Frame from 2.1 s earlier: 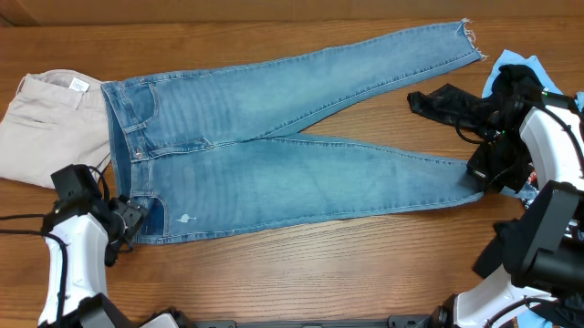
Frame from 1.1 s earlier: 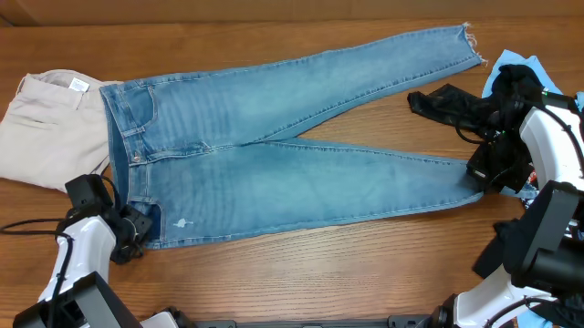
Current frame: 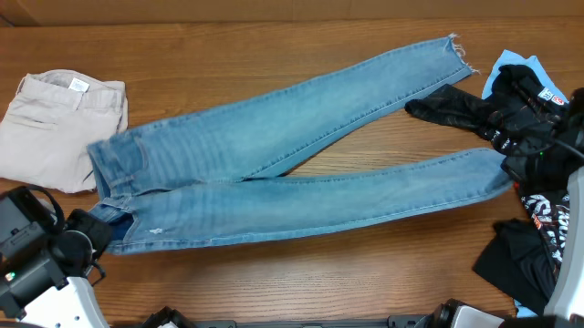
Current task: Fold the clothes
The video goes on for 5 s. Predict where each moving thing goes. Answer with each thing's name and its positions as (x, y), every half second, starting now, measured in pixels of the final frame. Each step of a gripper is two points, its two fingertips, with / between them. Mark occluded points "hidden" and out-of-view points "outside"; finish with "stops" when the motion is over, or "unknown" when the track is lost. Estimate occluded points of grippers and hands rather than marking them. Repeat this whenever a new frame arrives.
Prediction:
blue jeans: (274, 166) (276, 159) (278, 152) (280, 158) (276, 165) (268, 165) (259, 166) (253, 166) stops
robot's left gripper: (94, 239)/(95, 238) (84, 231)/(85, 230) (91, 197)/(92, 196) (119, 232)/(119, 231) (98, 241)/(99, 239) (89, 237)/(90, 236) (95, 227)/(95, 226) (98, 209)/(99, 208) (79, 220)/(85, 200) (90, 205)/(98, 190) (117, 212)/(129, 197)
robot's right gripper: (516, 174)/(516, 175) (508, 150)/(508, 150) (486, 106)/(486, 106) (495, 111)/(495, 111) (495, 106)/(495, 106) (475, 80)/(476, 80) (452, 87)/(452, 87) (437, 67)/(440, 68) (402, 67)/(434, 67) (419, 70)/(448, 73) (409, 80)/(437, 83)

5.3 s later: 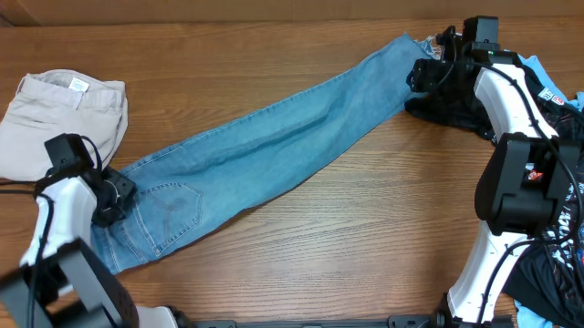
blue jeans: (250, 165) (250, 165) (250, 165) (252, 163) (254, 157) (255, 155) (255, 153) (255, 153) (255, 153) (250, 156) (234, 166)
robot's left gripper: (119, 211)/(130, 196) (127, 225)/(138, 209) (127, 226)/(138, 210) (127, 226)/(138, 210) (129, 228)/(139, 213) (129, 228)/(139, 213) (126, 231)/(139, 215) (129, 184)/(150, 164) (214, 159)/(244, 153) (221, 198)/(246, 192) (186, 206)/(214, 199)
robot's right gripper: (407, 81)/(436, 85) (408, 66)/(436, 72) (408, 70)/(428, 74) (418, 69)/(419, 69) (436, 49)/(436, 49) (433, 41)/(436, 43) (427, 69)/(458, 88) (435, 60)/(470, 73) (427, 69)/(463, 79) (429, 64)/(464, 73) (413, 63)/(449, 63)

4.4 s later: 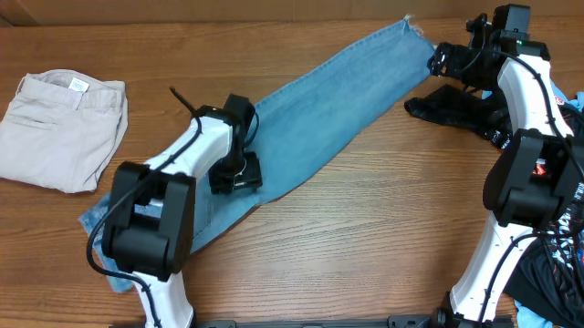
blue jeans: (254, 154) (237, 164) (231, 169) (231, 169) (245, 175) (267, 187) (296, 193) (294, 194) (296, 192) stops
robot's left gripper: (227, 194)/(252, 189) (188, 209)/(214, 202) (183, 176)/(219, 162) (183, 180)/(218, 165) (183, 179)/(218, 164) (175, 181)/(211, 165) (169, 206)/(206, 189) (123, 215)/(160, 189) (131, 225)/(165, 199) (124, 209)/(154, 182) (126, 207)/(155, 180)
robot's right gripper: (428, 65)/(464, 74) (419, 64)/(455, 67) (393, 70)/(426, 65) (392, 77)/(395, 76) (418, 87)/(418, 87) (456, 129)/(456, 129) (506, 139)/(507, 139) (504, 137)/(505, 137) (493, 131)/(515, 141) (490, 129)/(517, 137) (508, 138)/(528, 148)

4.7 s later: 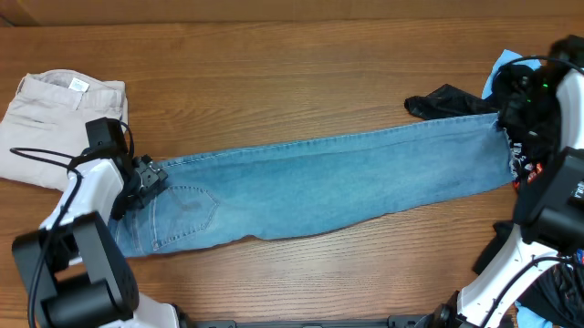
blue jeans: (299, 190) (299, 190) (299, 190) (299, 190) (299, 190) (299, 190) (302, 185) (303, 182) (304, 180) (306, 177) (308, 174)
robot's right gripper: (500, 132)/(527, 142) (493, 145)/(513, 154) (495, 149)/(506, 154) (499, 144)/(514, 150) (500, 145)/(513, 150) (502, 154)/(504, 154) (514, 135)/(514, 135) (520, 110)/(520, 110) (514, 97)/(515, 97) (515, 79)/(515, 79) (516, 92)/(516, 93)

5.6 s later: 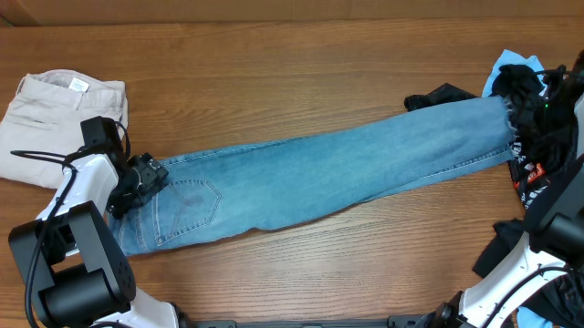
robot's right gripper: (515, 125)/(530, 132) (506, 128)/(529, 136) (500, 130)/(519, 137) (504, 142)/(504, 142) (511, 150)/(518, 153) (498, 139)/(523, 150) (493, 147)/(511, 155) (500, 154)/(500, 155) (502, 145)/(508, 147) (498, 141)/(508, 146) (502, 146)/(502, 146)

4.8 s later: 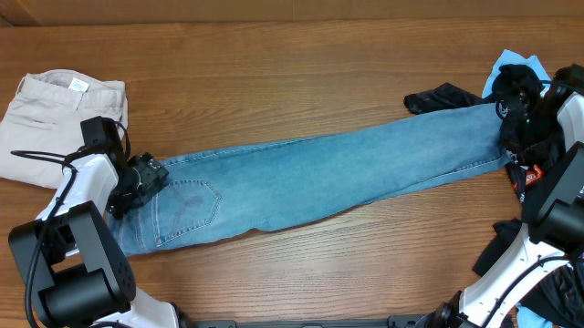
blue jeans: (302, 180) (298, 181) (288, 183) (274, 186) (257, 189) (252, 189) stops
robot's right gripper: (499, 144)/(505, 147) (499, 148)/(499, 148) (453, 121)/(453, 121) (366, 146)/(367, 146) (308, 179)/(308, 179) (277, 192)/(287, 184) (278, 188)/(297, 174) (280, 209)/(299, 194) (291, 201)/(291, 201) (282, 182)/(282, 182) (265, 189)/(266, 189)

